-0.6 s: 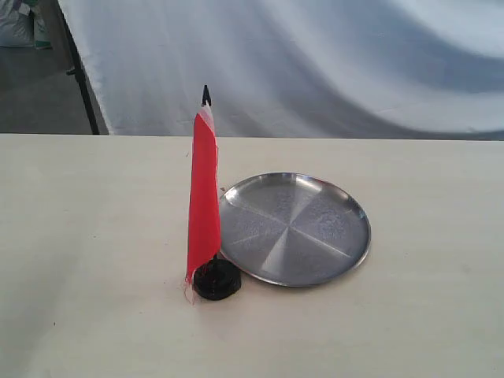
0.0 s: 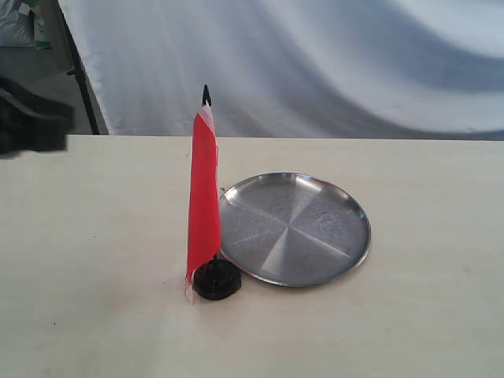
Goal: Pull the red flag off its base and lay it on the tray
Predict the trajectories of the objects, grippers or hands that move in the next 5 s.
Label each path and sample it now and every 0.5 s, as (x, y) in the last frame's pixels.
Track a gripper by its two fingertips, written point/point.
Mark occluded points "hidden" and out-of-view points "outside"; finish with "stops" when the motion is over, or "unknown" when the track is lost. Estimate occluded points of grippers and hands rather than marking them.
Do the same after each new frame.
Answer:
red flag on black stick: (204, 193) (207, 192) (210, 190) (210, 191) (208, 192) (214, 193) (223, 195) (226, 142) (224, 126) (283, 174) (288, 178)
robot's left gripper: (76, 120)/(76, 120) (152, 185)/(155, 186) (199, 235)/(221, 253) (214, 204)/(228, 214) (204, 203)/(241, 228) (208, 225)/(237, 246) (222, 229)/(224, 231) (225, 186)/(228, 187) (246, 157)/(250, 156) (305, 201)/(308, 199) (297, 207)/(325, 194)

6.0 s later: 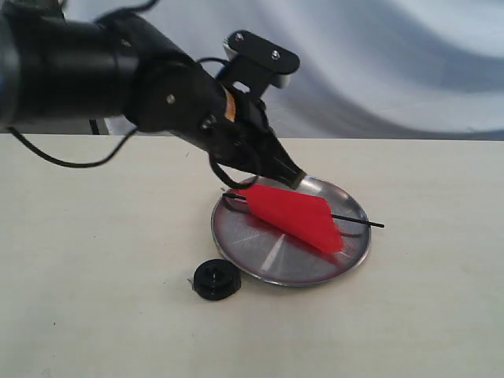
robot's left gripper: (264, 154)/(265, 154) (122, 149)/(122, 150) outside outside outside outside outside outside outside outside outside

